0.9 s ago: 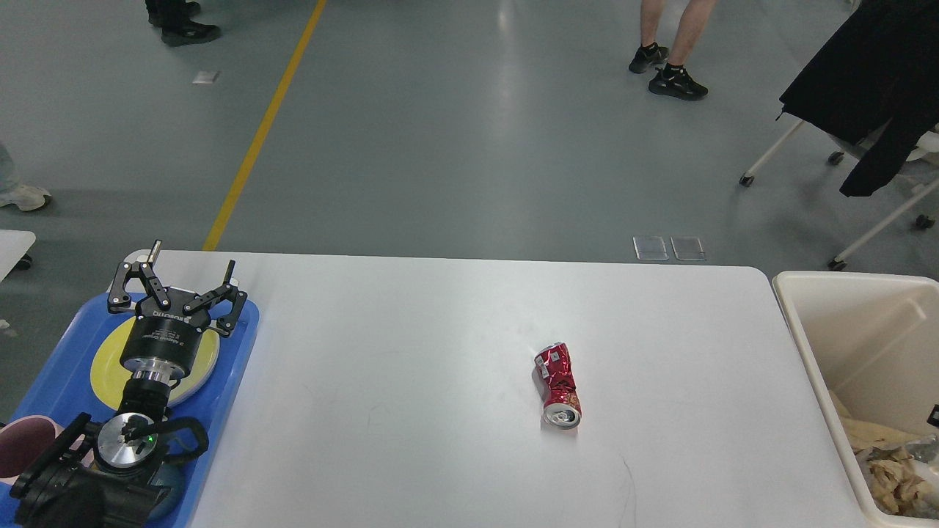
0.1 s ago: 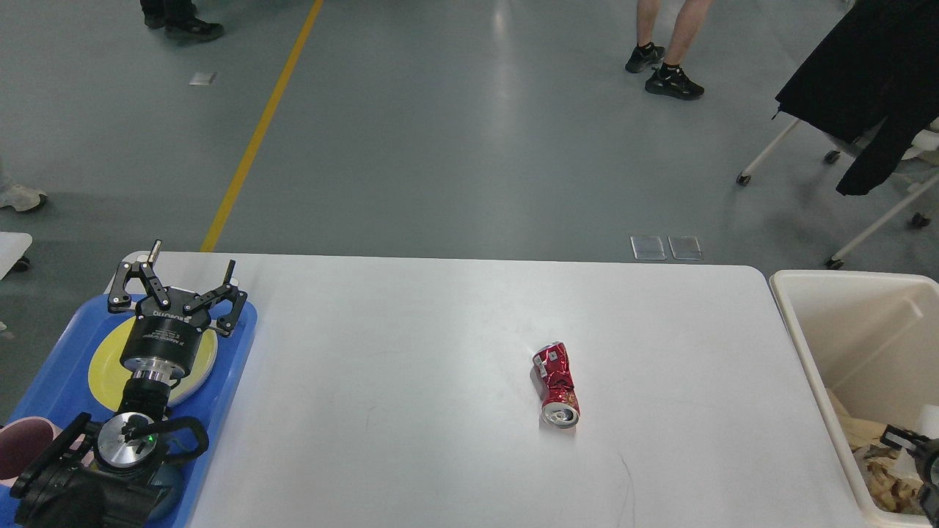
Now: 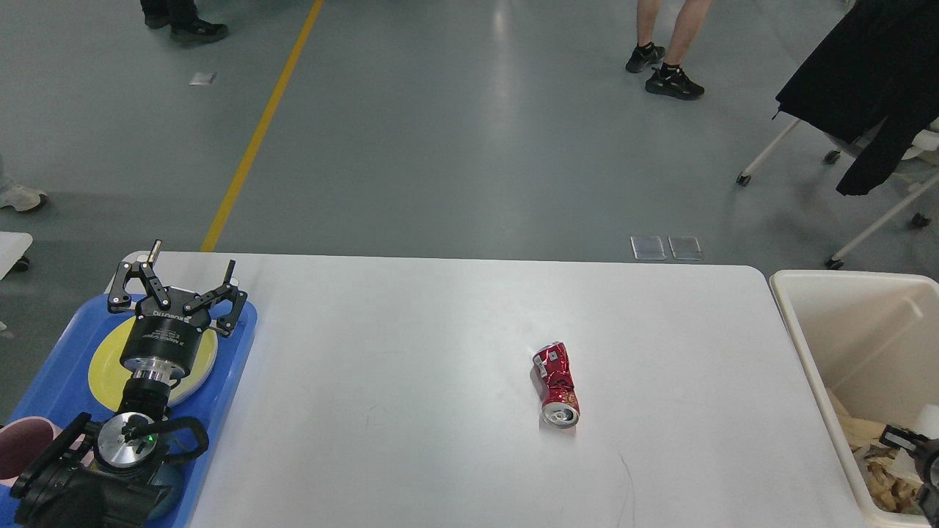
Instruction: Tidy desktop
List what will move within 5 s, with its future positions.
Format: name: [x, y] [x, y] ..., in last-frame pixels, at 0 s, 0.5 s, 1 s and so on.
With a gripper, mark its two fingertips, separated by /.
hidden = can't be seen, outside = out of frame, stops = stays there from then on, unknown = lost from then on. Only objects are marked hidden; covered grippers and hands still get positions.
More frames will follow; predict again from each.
crushed red soda can: [556, 384] [556, 384] [556, 384] [556, 384] [556, 384] [556, 384] [556, 384] [558, 385] [562, 385] [561, 386] [581, 376]
white paper cup: [920, 441] [921, 467] [921, 483] [921, 483] [921, 483] [921, 483] [921, 483] hidden hidden hidden hidden
robot's right gripper: [898, 429]/outside [902, 424]/outside [913, 400]/outside [844, 337]/[929, 349] [746, 325]/[835, 320] [655, 328]/[735, 319] [555, 354]/[616, 353] [535, 381]/[589, 382] [550, 384]/[578, 384] [562, 392]/[562, 392] [574, 387]/[574, 387]

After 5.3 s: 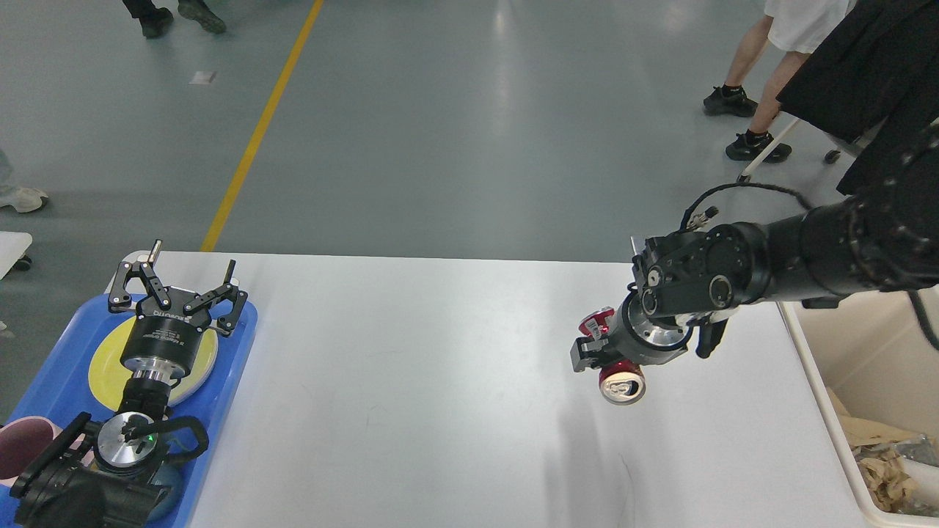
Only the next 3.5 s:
crushed red soda can: [612, 356] [752, 340] [870, 347] [933, 404] [922, 435] [920, 458] [917, 475] [916, 481]
robot's right gripper: [624, 358]/[624, 358] [772, 348]/[772, 348] [860, 350]/[860, 350] [938, 395]/[938, 395] [910, 443]/[910, 443] [911, 437]/outside [917, 433]/outside [919, 361]/outside

